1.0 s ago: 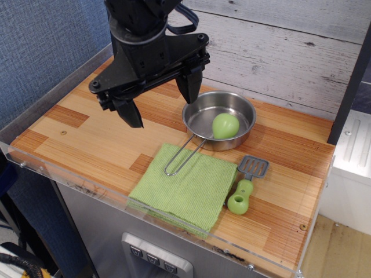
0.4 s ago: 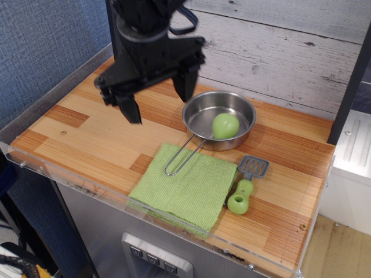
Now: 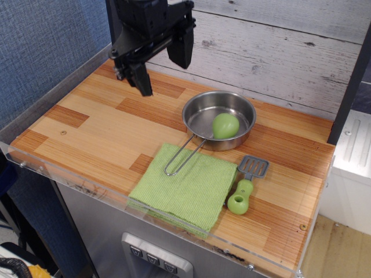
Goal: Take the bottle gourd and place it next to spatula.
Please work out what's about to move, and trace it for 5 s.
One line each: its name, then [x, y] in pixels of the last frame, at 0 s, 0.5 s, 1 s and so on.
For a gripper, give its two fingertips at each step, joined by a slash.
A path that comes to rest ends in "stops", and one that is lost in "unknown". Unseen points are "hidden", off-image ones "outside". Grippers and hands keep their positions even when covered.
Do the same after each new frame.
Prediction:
green toy bottle gourd: [225, 127] [225, 127] [225, 127] [225, 127] [223, 127] [219, 129] [220, 121] [225, 105] [245, 94] [270, 129] [275, 150]
black robot gripper: [147, 96]/[185, 68] [153, 83]/[197, 70] [179, 94]/[224, 97] [199, 105]/[243, 112] [201, 123]/[241, 133] [197, 133]/[236, 141] [202, 128]/[234, 134] [208, 113]/[242, 118] [225, 104]/[264, 109] [249, 139]/[289, 147] [252, 159]/[293, 169]

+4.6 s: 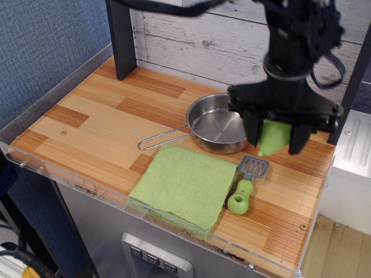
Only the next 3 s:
green toy bottle gourd: [275, 136] [275, 153] [276, 171] [276, 185] [277, 186] [279, 187] [281, 187]
grey spatula with green handle: [246, 185] [243, 184] [240, 182] [237, 181] stops
black robot gripper: [253, 146]/[294, 154] [251, 162]/[293, 172] [250, 179]/[292, 190] [247, 192]/[292, 205] [244, 177]/[293, 189] [240, 137]/[295, 146] [237, 98]/[297, 103]

